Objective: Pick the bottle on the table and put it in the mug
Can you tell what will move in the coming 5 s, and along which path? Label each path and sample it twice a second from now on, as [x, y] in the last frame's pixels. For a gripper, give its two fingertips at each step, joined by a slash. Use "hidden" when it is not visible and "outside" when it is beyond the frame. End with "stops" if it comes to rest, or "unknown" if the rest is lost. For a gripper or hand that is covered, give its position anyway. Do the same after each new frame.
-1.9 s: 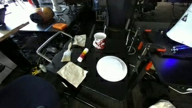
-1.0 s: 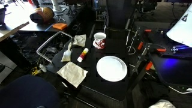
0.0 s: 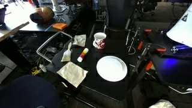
gripper: outside outside outside outside outside outside [83, 5]/[99, 9] [78, 19]/[94, 22] [75, 29]/[90, 32] [73, 35]/[87, 37] [73, 42]/[86, 44]

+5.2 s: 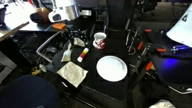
small bottle with red and yellow label: [83, 55] [83, 55] [83, 55] [83, 55] [82, 55] [78, 54] [73, 49] [70, 40] [75, 31] [83, 23] [91, 18]
gripper: [73, 45]/[86, 47] [74, 49]/[85, 51] [74, 52]/[85, 54] [75, 54]/[85, 56] [76, 56]/[84, 58] [76, 57]/[80, 58] [68, 51]/[72, 53] [66, 41]/[69, 43] [69, 31]/[71, 33] [77, 22]/[77, 24] [87, 18]/[87, 20]

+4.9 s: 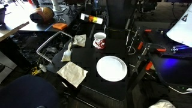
small bottle with red and yellow label: [92, 19] [91, 16] [91, 13] [91, 11] [92, 13] [92, 12] [94, 12] [96, 14] [96, 17] [97, 19] [97, 20]
gripper: [86, 18]/[86, 20] [87, 17]/[87, 20] [89, 13]/[88, 15] [87, 9]/[85, 12] [89, 11]/[86, 14] [90, 8]/[86, 10] [95, 6]/[90, 8] [96, 10]/[92, 11] [97, 13]/[93, 14] [98, 13]/[93, 14] [98, 16]/[94, 17]

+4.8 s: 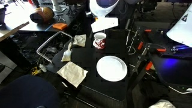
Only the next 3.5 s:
small bottle with red and yellow label: [97, 20] hidden hidden hidden hidden hidden hidden [100, 38]
gripper: [98, 14]/[94, 15] [98, 19]/[94, 20] [97, 23]/[93, 24] [98, 27]/[94, 28] [99, 30]/[93, 32] [101, 28]/[90, 32] [100, 21]/[88, 23] [99, 14]/[86, 16]

